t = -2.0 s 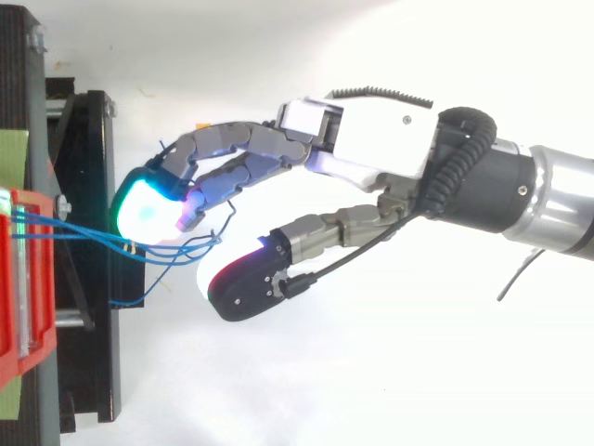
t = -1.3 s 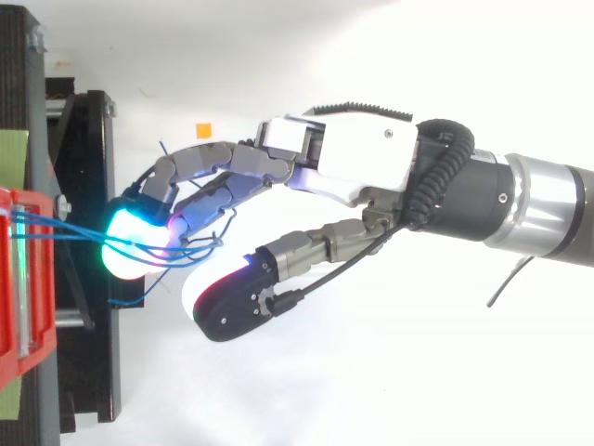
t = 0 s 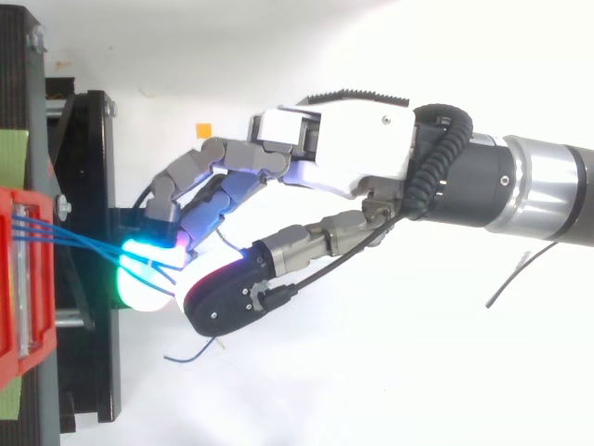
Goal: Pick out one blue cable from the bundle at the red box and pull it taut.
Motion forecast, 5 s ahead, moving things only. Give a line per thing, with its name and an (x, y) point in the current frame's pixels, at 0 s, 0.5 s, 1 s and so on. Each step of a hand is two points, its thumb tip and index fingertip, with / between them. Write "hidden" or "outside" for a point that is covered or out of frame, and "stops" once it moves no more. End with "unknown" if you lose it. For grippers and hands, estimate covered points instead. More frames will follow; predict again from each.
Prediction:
thin blue cable: (169, 267) (175, 270) (178, 270) (182, 275) (186, 289) (189, 290) (191, 281) (195, 283) (194, 275) (183, 250) (174, 236)
thin blue cable: (156, 268) (162, 270) (165, 271) (170, 275) (175, 289) (176, 288) (178, 280) (182, 282) (181, 273) (171, 253) (164, 240)
thin blue cable: (146, 282) (150, 283) (155, 282) (160, 285) (167, 299) (168, 303) (167, 299) (172, 302) (173, 304) (164, 286) (158, 273)
five-fingered robot hand: (189, 310)/(146, 301) (190, 311)/(155, 308) (202, 326)/(158, 306) (205, 339)/(166, 315) (216, 356)/(174, 332) (217, 356)/(174, 335) (211, 349)/(172, 334) (222, 363)/(177, 338) (227, 364)/(175, 331) (200, 326)/(165, 310) (178, 294)/(158, 291)

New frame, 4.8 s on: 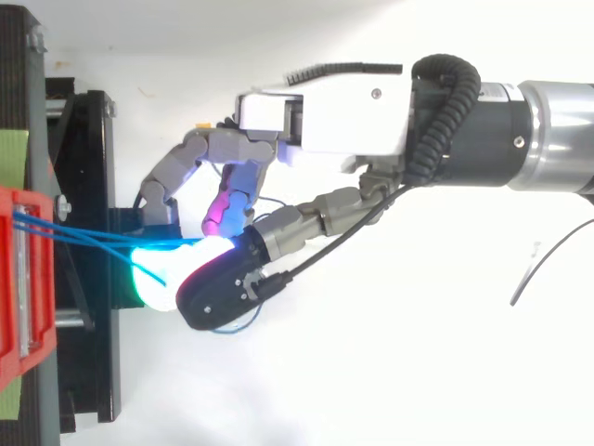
thin blue cable: (178, 242) (169, 229) (165, 210) (166, 210) (166, 209) (167, 209) (171, 223) (183, 241) (188, 254) (186, 246) (184, 239)
thin blue cable: (167, 245) (160, 233) (154, 213) (155, 212) (155, 212) (156, 212) (160, 231) (171, 257) (175, 275) (172, 268) (170, 261)
thin blue cable: (161, 280) (155, 264) (154, 242) (154, 242) (154, 242) (154, 242) (160, 258) (165, 282) (168, 298) (163, 289) (159, 281)
five-fingered robot hand: (183, 306)/(160, 300) (172, 277)/(155, 277) (171, 240)/(153, 231) (171, 242)/(153, 231) (171, 244)/(153, 231) (172, 246)/(153, 231) (164, 244)/(157, 240) (182, 275)/(166, 247) (196, 296)/(172, 253) (189, 296)/(167, 257) (181, 297)/(162, 261)

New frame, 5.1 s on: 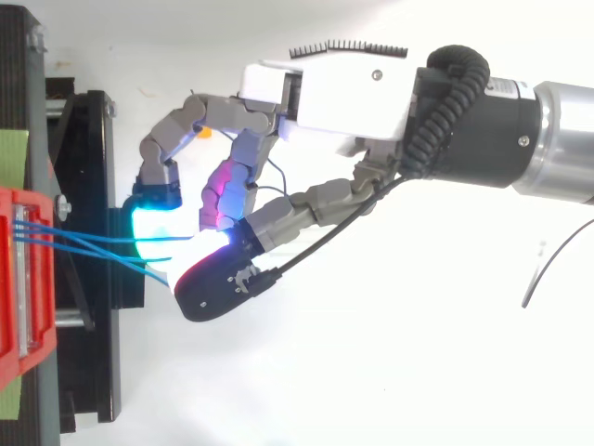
thin blue cable: (184, 238) (186, 248) (190, 258) (193, 266) (197, 275) (195, 269) (194, 260) (197, 256) (195, 257) (189, 238) (197, 242)
thin blue cable: (169, 259) (172, 269) (175, 276) (178, 281) (182, 286) (182, 280) (179, 272) (180, 270) (176, 273) (171, 254) (175, 263)
thin blue cable: (158, 279) (160, 294) (161, 306) (159, 316) (158, 326) (156, 319) (154, 310) (154, 312) (150, 314) (148, 299) (148, 295)
five-fingered robot hand: (179, 297)/(161, 262) (180, 311)/(162, 273) (187, 326)/(165, 284) (196, 342)/(169, 296) (206, 359)/(174, 307) (191, 345)/(172, 307) (177, 327)/(171, 306) (178, 329)/(174, 307) (171, 324)/(171, 308) (167, 282)/(172, 280) (186, 292)/(183, 278)

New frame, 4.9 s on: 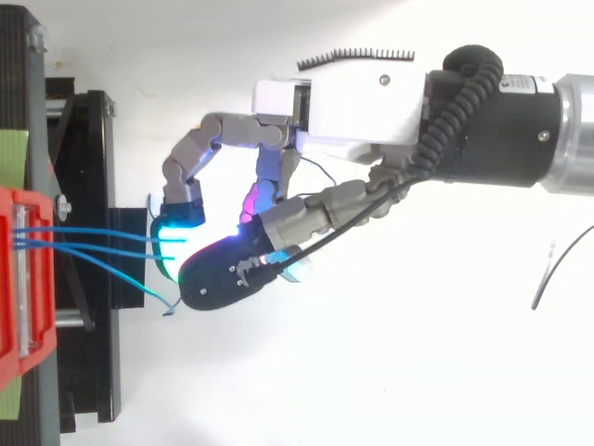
thin blue cable: (197, 242) (200, 245) (204, 256) (207, 270) (209, 283) (205, 289) (195, 291) (189, 288) (192, 287) (187, 279) (193, 281)
thin blue cable: (175, 258) (175, 282) (175, 306) (177, 318) (180, 329) (161, 316) (133, 292) stops
thin blue cable: (148, 291) (144, 312) (137, 333) (136, 341) (134, 350) (130, 333) (125, 307) stops
five-fingered robot hand: (184, 287)/(183, 277) (196, 311)/(185, 281) (202, 340)/(182, 297) (211, 356)/(188, 310) (220, 372)/(194, 322) (233, 374)/(195, 326) (215, 353)/(185, 328) (180, 325)/(178, 326) (185, 331)/(180, 320) (166, 299)/(178, 316) (180, 310)/(177, 304)

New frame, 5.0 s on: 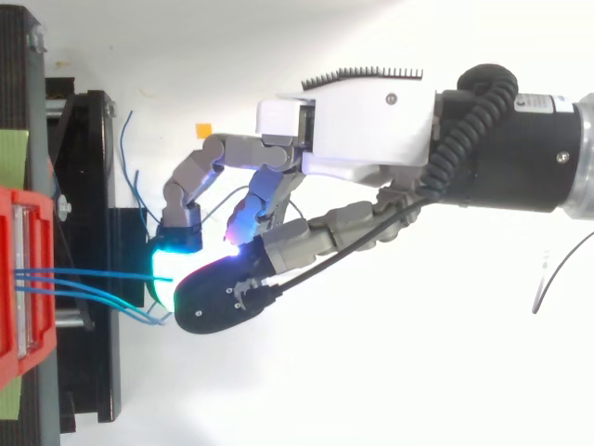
thin blue cable: (193, 281) (197, 293) (200, 305) (205, 327) (218, 348) (226, 352) (222, 353) stops
thin blue cable: (133, 292) (131, 295) (130, 297) (128, 304) (126, 308) (125, 307) (127, 301) (130, 295) stops
thin blue cable: (125, 307) (124, 309) (123, 311) (123, 319) (123, 326) (122, 324) (124, 318) (125, 312) stops
five-fingered robot hand: (180, 310)/(177, 304) (186, 323)/(180, 314) (191, 336)/(183, 323) (202, 355)/(192, 346) (226, 376)/(215, 368) (239, 383)/(225, 374) (229, 383)/(213, 376) (220, 383)/(201, 379) (222, 380)/(203, 377) (225, 378)/(204, 376) (225, 376)/(203, 374)

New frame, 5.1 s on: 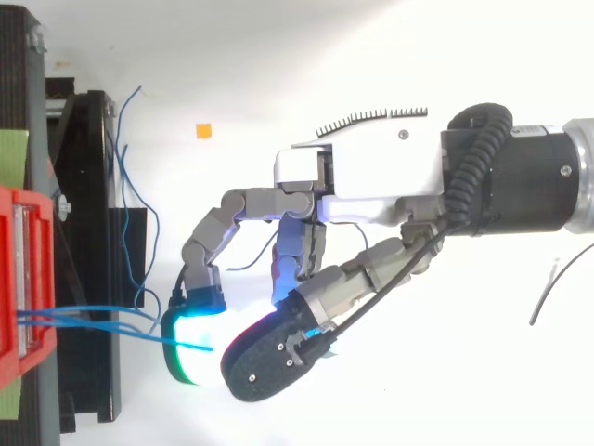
thin blue cable: (219, 349) (228, 351) (228, 356) (226, 358) (221, 362) stops
thin blue cable: (130, 295) (118, 302) (121, 302) (122, 302) (127, 300) stops
thin blue cable: (125, 312) (115, 320) (117, 319) (118, 318) (123, 317) stops
five-fingered robot hand: (225, 376)/(202, 374) (241, 375)/(219, 374) (240, 381)/(218, 378) (239, 384)/(215, 381) (235, 388)/(208, 385) stops

